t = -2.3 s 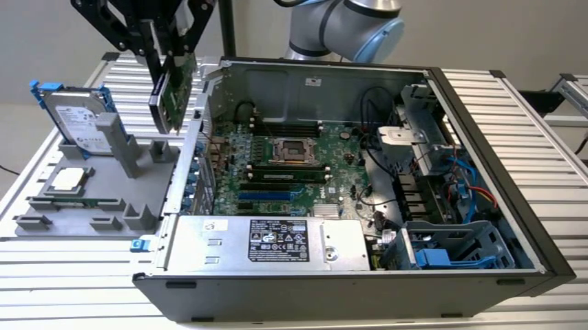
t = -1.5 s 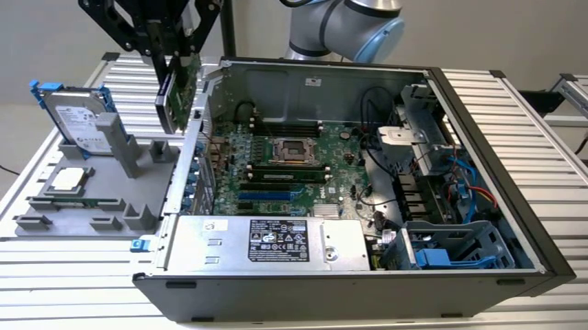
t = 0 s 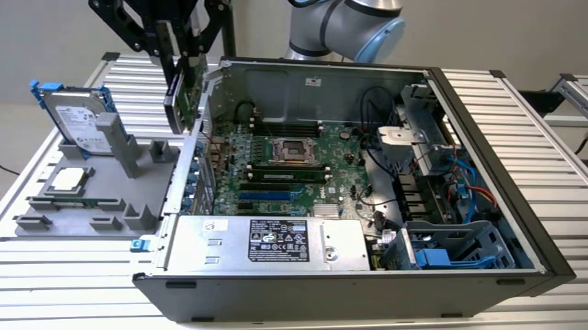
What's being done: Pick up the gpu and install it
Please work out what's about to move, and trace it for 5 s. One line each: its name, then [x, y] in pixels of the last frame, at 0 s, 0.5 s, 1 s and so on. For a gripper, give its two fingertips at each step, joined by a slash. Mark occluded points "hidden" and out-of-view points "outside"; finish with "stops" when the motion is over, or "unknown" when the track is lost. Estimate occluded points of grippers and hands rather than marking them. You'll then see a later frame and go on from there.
graphics card: [187, 88] [191, 88] [196, 88] [200, 88] [206, 88] [211, 88] [216, 88] [221, 88] [227, 88] [233, 88] [238, 88]
gripper: [183, 83]/[183, 83] [187, 83]/[187, 83] [192, 84]/[192, 84] [198, 84]/[198, 84] [205, 84]/[205, 84] [210, 84]/[210, 84] [216, 84]/[216, 84] [223, 84]/[223, 84] [229, 84]/[229, 84] [235, 85]/[235, 85] [241, 85]/[241, 85]

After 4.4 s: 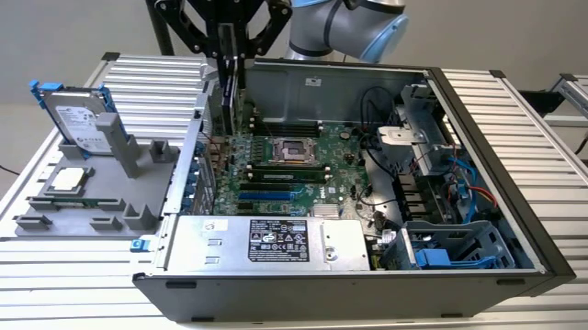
graphics card: [231, 88] [237, 88] [243, 88] [249, 88] [254, 88] [261, 88] [267, 88] [273, 88] [280, 88] [287, 88] [293, 89]
gripper: [234, 85]/[234, 85] [240, 85]/[240, 85] [246, 85]/[246, 85] [251, 85]/[251, 85] [257, 85]/[257, 85] [262, 85]/[262, 85] [268, 85]/[268, 85] [274, 85]/[274, 85] [280, 86]/[280, 86] [286, 86]/[286, 86] [293, 86]/[293, 86]

